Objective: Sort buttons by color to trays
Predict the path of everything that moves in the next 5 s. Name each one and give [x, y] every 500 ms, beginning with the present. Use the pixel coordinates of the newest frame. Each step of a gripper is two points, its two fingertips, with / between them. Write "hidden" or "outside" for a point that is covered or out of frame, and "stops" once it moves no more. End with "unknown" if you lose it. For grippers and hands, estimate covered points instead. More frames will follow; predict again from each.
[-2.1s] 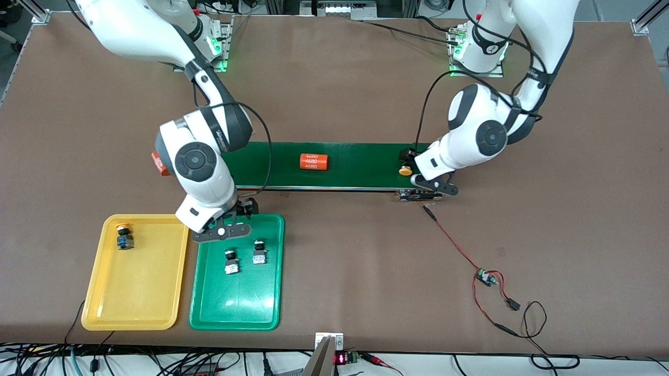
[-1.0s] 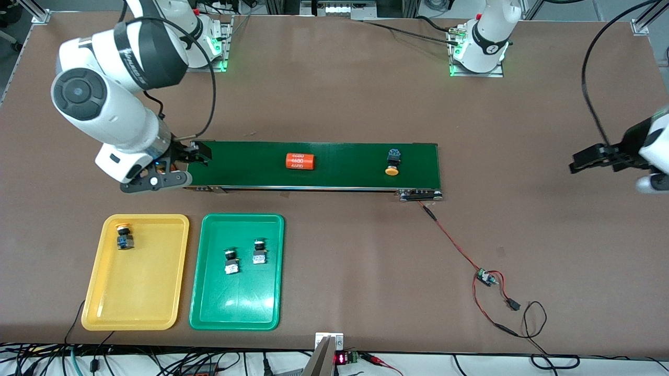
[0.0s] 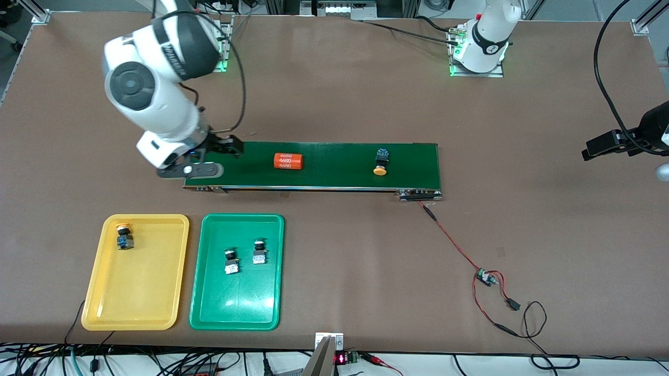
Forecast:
yellow push button: [382, 162] [374, 162] [367, 162] [361, 162] [354, 162] [348, 162] [341, 162] [334, 162] [328, 162] [321, 162] [315, 162]
orange cylinder with white print: [289, 161] [281, 161] [275, 161] [269, 161] [261, 161] [255, 161] [248, 161] [240, 160] [235, 160] [228, 160] [221, 160]
robot's left gripper: [584, 156]/[625, 152] [584, 156]/[624, 153] [579, 156]/[618, 153] [591, 152]/[632, 148] [590, 145]/[630, 141] stops
robot's right gripper: [203, 157]/[237, 155] [235, 150]/[268, 150] [254, 157]/[286, 159] [262, 159]/[292, 162] stops

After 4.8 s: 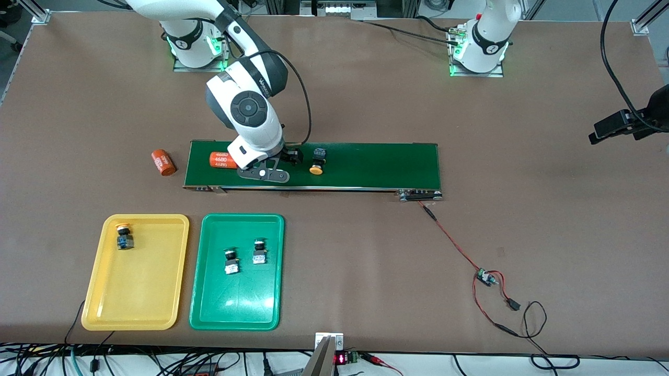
yellow push button: [318, 162] [310, 162] [304, 162] [297, 162] [290, 162] hidden hidden hidden hidden hidden hidden
orange cylinder with white print: [224, 160] [217, 160] [211, 160] [204, 160] [198, 160] [191, 160] [183, 160] [176, 165] [177, 164] [178, 164] hidden
robot's right gripper: [263, 160]/[292, 164] [264, 160]/[293, 164] [264, 160]/[293, 164] [265, 160]/[293, 164] [265, 157]/[294, 161] [263, 151]/[291, 155] [260, 155]/[287, 158] [261, 156]/[285, 160] [262, 158]/[279, 161] [260, 161]/[272, 163] [214, 183]/[228, 184]

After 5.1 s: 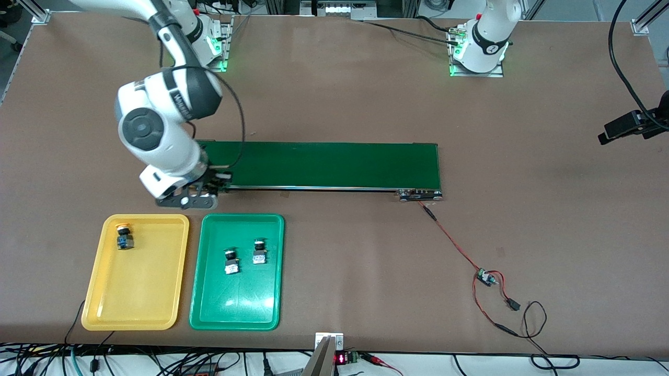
yellow push button: hidden hidden [150, 231] [148, 242] [157, 245] stops
robot's left gripper: [600, 141]/[640, 136] [590, 139]/[632, 137] [597, 139]/[640, 139] [599, 139]/[642, 138] [614, 140]/[656, 137] [606, 143]/[648, 142] [603, 145]/[646, 144] [602, 145]/[644, 144] [594, 145]/[637, 145] [592, 143]/[634, 141] [584, 137]/[627, 136]
robot's right gripper: [206, 188]/[221, 189] [158, 213]/[171, 210] [142, 235]/[155, 230] [141, 243]/[154, 238] [138, 244]/[157, 236] [130, 241]/[159, 230] [119, 216]/[152, 209] [90, 166]/[129, 161] [65, 127]/[107, 124] [61, 115]/[102, 113] [66, 116]/[107, 113]

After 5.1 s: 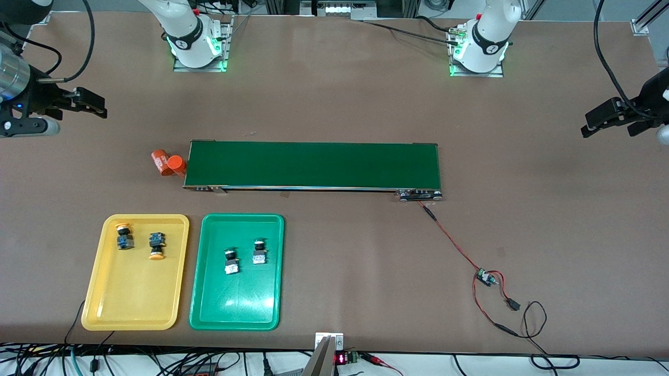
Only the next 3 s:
robot's right gripper: [63, 116]/[104, 115] [57, 116]/[98, 116] [70, 118]/[111, 115] [77, 119]/[118, 115] [83, 122]/[124, 117] stops

